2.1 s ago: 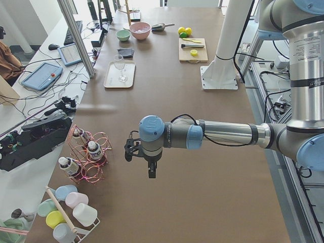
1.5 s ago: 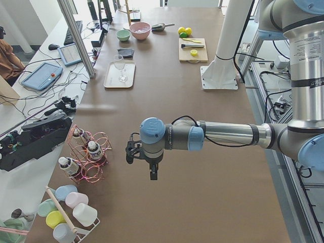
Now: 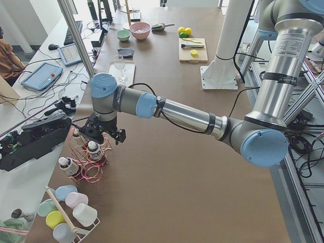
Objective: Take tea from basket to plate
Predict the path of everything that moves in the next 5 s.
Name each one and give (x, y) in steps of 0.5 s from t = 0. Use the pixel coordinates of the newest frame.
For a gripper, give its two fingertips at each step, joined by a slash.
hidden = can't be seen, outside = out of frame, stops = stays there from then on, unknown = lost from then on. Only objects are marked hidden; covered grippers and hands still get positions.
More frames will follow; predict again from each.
robot's left gripper: (115, 143)/(97, 135) (90, 138)/(70, 132) (78, 141)/(56, 136) (82, 140)/(62, 135) (82, 140)/(64, 135) (82, 140)/(66, 136) (82, 141)/(66, 137) (81, 140)/(66, 136) (80, 140)/(66, 136) (80, 139)/(66, 136) (77, 138)/(70, 137)
robot's right gripper: (163, 7)/(161, 3) (159, 7)/(156, 3) (156, 5)/(152, 3) (155, 8)/(150, 6) (155, 12)/(149, 11) (151, 17)/(143, 14) (147, 17)/(139, 15) (145, 20)/(136, 17) (146, 20)/(136, 17) (147, 22)/(137, 19) (149, 23)/(139, 21)

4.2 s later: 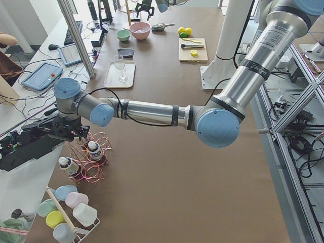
copper wire basket: (89, 156) (89, 154) (90, 152) (93, 148) (121, 119) (144, 93) (152, 82) (155, 70) (165, 64) stops
tea bottle: (82, 138) (83, 135) (83, 133) (86, 129) (111, 103) (133, 81) (141, 71) (146, 60) (157, 56) stops
tea bottle: (97, 153) (97, 151) (98, 149) (100, 144) (126, 115) (148, 89) (156, 78) (160, 68) (171, 62) (171, 62) (169, 63)
tea bottle: (71, 168) (72, 166) (72, 164) (76, 160) (107, 130) (133, 105) (143, 92) (148, 79) (160, 73) (161, 72) (159, 71)
robot's left gripper: (80, 139)/(66, 136) (79, 139)/(67, 136) (75, 137)/(70, 136) (72, 122)/(67, 120) (105, 90)/(100, 89) (130, 71)/(126, 70) (140, 58)/(136, 58) (154, 47)/(150, 47) (162, 43)/(159, 43) (162, 43)/(159, 43) (164, 45)/(161, 44)
robot's right gripper: (146, 21)/(136, 17) (148, 23)/(137, 20) (150, 24)/(139, 22) (151, 26)/(140, 24) stops

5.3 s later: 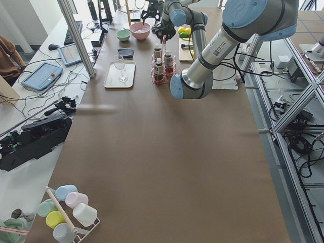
tea bottle: (157, 55) (157, 55) (157, 55) (157, 55) (157, 55) (157, 55) (157, 55) (157, 55) (157, 55) (158, 52) (155, 44)
robot's right gripper: (153, 26)/(143, 24) (154, 27)/(143, 25) (159, 35)/(147, 34) (163, 41)/(151, 40) (163, 44)/(152, 43) (161, 45)/(150, 44) (159, 46)/(149, 44) (158, 47)/(150, 46) (157, 46)/(153, 46) (157, 42)/(153, 42) (155, 31)/(150, 30)

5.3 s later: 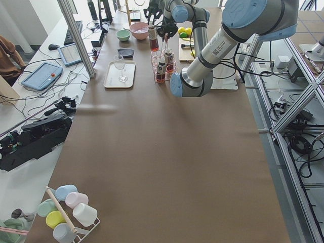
copper wire basket: (164, 62) (164, 62) (164, 62) (162, 65) (155, 74) (149, 82) (128, 111) (108, 138) (98, 146) (91, 151) (88, 151)
tea bottle: (153, 38) (144, 39) (134, 41) (127, 43) (125, 49) (123, 54) (122, 55) (122, 56) stops
tea bottle: (169, 61) (169, 61) (169, 60) (167, 63) (161, 72) (155, 80) (134, 108) (113, 134) (104, 142) (97, 147) (93, 147)
tea bottle: (161, 70) (161, 70) (161, 70) (158, 73) (151, 82) (143, 91) (118, 121) (95, 149) (86, 158) (78, 163) (74, 164)
robot's left gripper: (166, 43)/(163, 42) (166, 43)/(163, 43) (166, 43)/(163, 42) (166, 42)/(163, 42) (161, 46)/(158, 46) (149, 59)/(145, 58) (126, 87)/(122, 86) (96, 120)/(92, 120) (82, 132)/(77, 132) (76, 133)/(71, 133) (72, 135)/(67, 135)
robot's right gripper: (151, 24)/(147, 23) (147, 19)/(143, 18) (132, 23)/(128, 22) (123, 36)/(119, 34) (121, 42)/(117, 40) (120, 43)/(117, 42) (120, 43)/(117, 42) (120, 45)/(117, 43) (121, 46)/(118, 44) (121, 47)/(118, 45) (124, 47)/(117, 43)

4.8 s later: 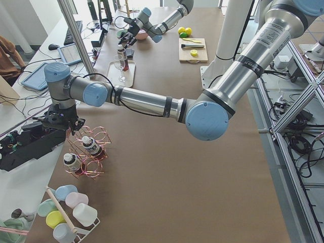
tea bottle: (74, 164) (74, 163) (73, 161) (73, 158) stops
robot's left gripper: (74, 134)/(69, 134) (71, 134)/(67, 133) (73, 135)/(66, 133) (78, 133)/(59, 128) (85, 121)/(66, 115) (100, 121)/(86, 109) (114, 144)/(109, 128) (129, 162)/(126, 144) (144, 175)/(143, 156) (144, 179)/(143, 160) (147, 175)/(147, 157)
robot's right gripper: (122, 47)/(118, 44) (126, 47)/(118, 42) (133, 39)/(124, 37) (140, 29)/(132, 28) (146, 21)/(140, 20) (159, 18)/(155, 17) (169, 14)/(166, 12) (170, 9)/(168, 6) (165, 8)/(165, 4) stops

